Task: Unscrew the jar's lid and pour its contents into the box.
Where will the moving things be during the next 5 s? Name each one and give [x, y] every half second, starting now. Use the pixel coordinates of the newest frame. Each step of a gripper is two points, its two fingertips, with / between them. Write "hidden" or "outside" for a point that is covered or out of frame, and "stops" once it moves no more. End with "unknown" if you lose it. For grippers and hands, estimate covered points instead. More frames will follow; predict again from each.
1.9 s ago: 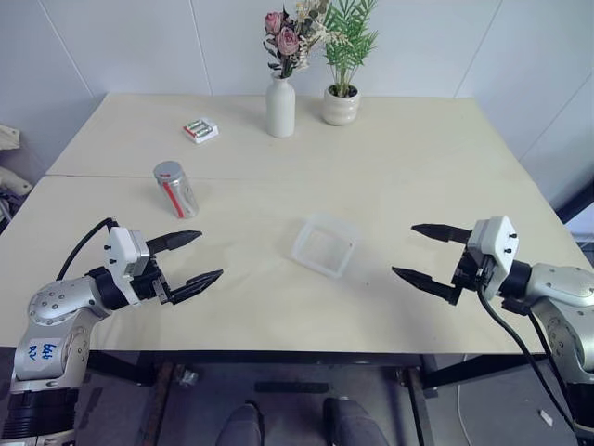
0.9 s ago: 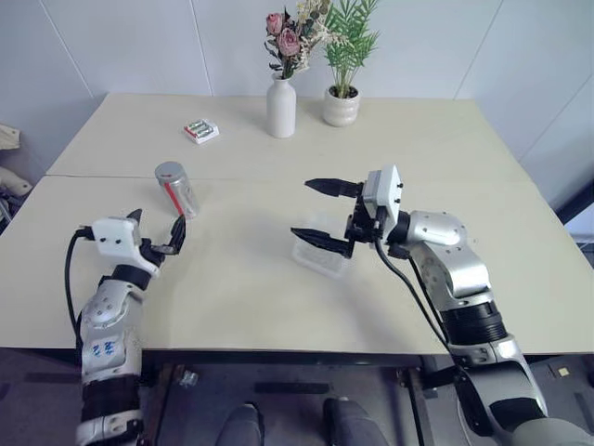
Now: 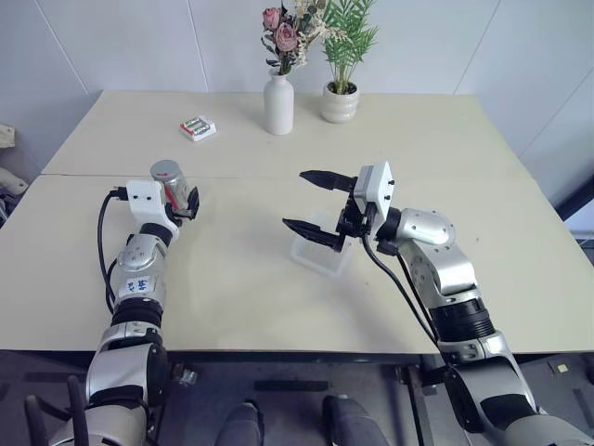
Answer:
silver can-shaped jar with red stripe: [172, 189] [173, 189] [215, 199] [249, 219] [265, 229] [270, 233] [273, 232] [273, 231] [280, 241] [286, 257] [287, 259]
round grey lid with red mark: [165, 170] [167, 170] [210, 180] [245, 199] [262, 209] [267, 212] [270, 211] [271, 211] [278, 221] [286, 236] [288, 238]
left gripper: [158, 184]/[197, 186] [160, 185]/[187, 185] [205, 191]/[228, 199] [240, 209]/[255, 229] [255, 219]/[269, 241] [261, 222]/[276, 243] [263, 221]/[279, 241] [263, 220]/[282, 240] [273, 229]/[290, 250] [283, 242]/[296, 268] [284, 242]/[295, 270]
right gripper: [299, 174]/[281, 219] [300, 173]/[282, 219] [298, 172]/[279, 218] [270, 184]/[248, 229] [266, 189]/[241, 229] [271, 189]/[246, 225] [270, 189]/[243, 223] [268, 192]/[247, 218] [269, 203]/[258, 231] [267, 220]/[270, 255] [265, 228]/[276, 270]

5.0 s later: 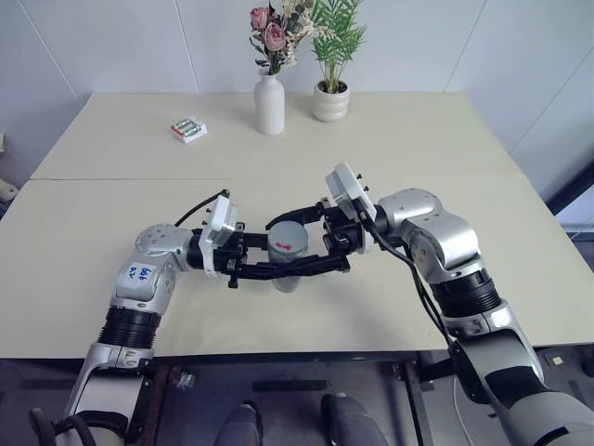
round grey lid with red mark: [288, 238] [277, 242] [277, 241] [277, 240] [276, 239] [275, 238] [275, 238] [277, 237] stops
right gripper: [265, 228]/[276, 270] [271, 196]/[272, 244] [261, 203]/[258, 249] [251, 209]/[245, 255] [266, 206]/[260, 251] [283, 203]/[276, 247] [299, 201]/[292, 243] [268, 207]/[260, 250] [260, 209]/[251, 252] [270, 208]/[261, 250] [292, 202]/[283, 242]

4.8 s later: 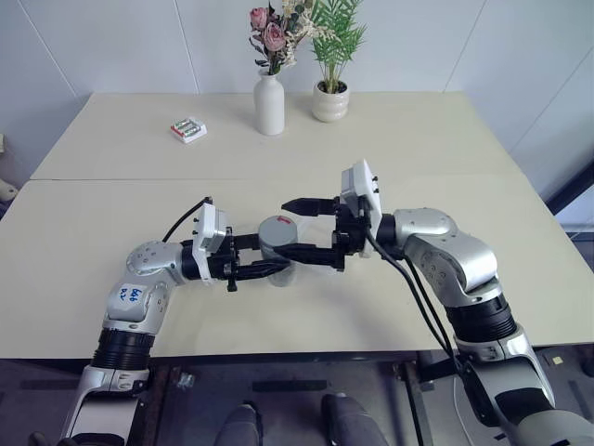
right gripper: [280, 206]/[272, 248] [311, 195]/[300, 233] [298, 196]/[288, 236] [257, 205]/[248, 250] [261, 208]/[252, 251] [273, 207]/[263, 250] [283, 207]/[275, 249] [302, 206]/[292, 245] [316, 204]/[306, 241] [304, 205]/[298, 244] [283, 211]/[278, 251]

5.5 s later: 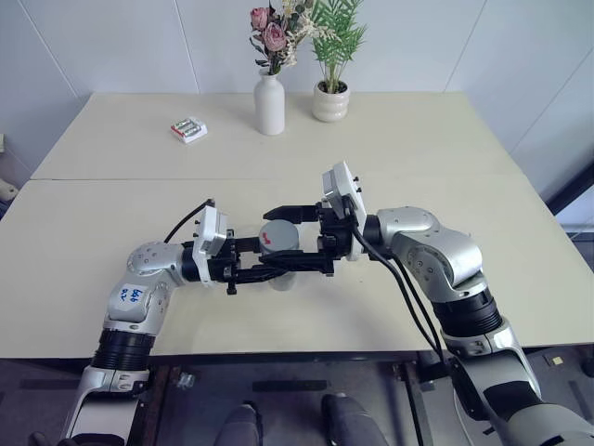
silver can-shaped jar with red stripe: [280, 257] [278, 256] [277, 257] [276, 260] [268, 253] [268, 249] [264, 242] [263, 224] [278, 194] [310, 171] [338, 169]
round grey lid with red mark: [278, 236] [277, 232] [276, 213] [339, 173] [448, 195] [431, 230] [423, 235] [428, 237] [435, 238] stops
left gripper: [278, 243]/[291, 269] [276, 241]/[290, 266] [275, 241]/[289, 265] [274, 247]/[287, 271] [267, 240]/[281, 264] [266, 236]/[281, 259] [262, 230]/[278, 252] [260, 213]/[275, 234] [279, 179]/[289, 203] [315, 159]/[324, 177] [344, 162]/[353, 172]
right gripper: [263, 216]/[257, 258] [260, 215]/[254, 250] [259, 198]/[254, 225] [326, 159]/[315, 178] [445, 182]/[423, 192] [436, 216]/[409, 224] [418, 207]/[394, 228] [396, 208]/[379, 244] [389, 213]/[371, 252] [387, 210]/[367, 247] [386, 207]/[363, 242]

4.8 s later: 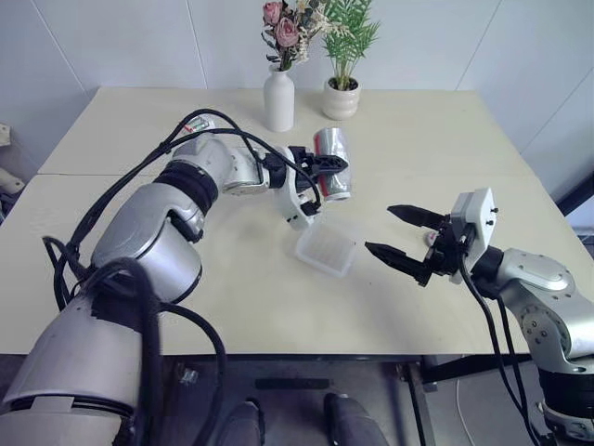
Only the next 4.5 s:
silver can-shaped jar with red stripe: [332, 164] [346, 178] [325, 175] [330, 188] [247, 145] [197, 166] [161, 186] [125, 205] stops
left gripper: [340, 156]/[349, 164] [351, 170]/[360, 184] [328, 164]/[341, 177] [334, 174]/[329, 186] [243, 138]/[260, 151] [189, 161]/[214, 168] [151, 182]/[182, 186] [113, 203]/[149, 203] [91, 214]/[138, 216] [156, 216]/[189, 253]
right gripper: [386, 208]/[364, 243] [385, 204]/[361, 239] [377, 199]/[353, 232] [376, 201]/[353, 234] [360, 201]/[346, 243] [352, 204]/[340, 250] [352, 205]/[340, 251] [352, 206]/[340, 253] [351, 208]/[339, 255] [357, 210]/[346, 255]

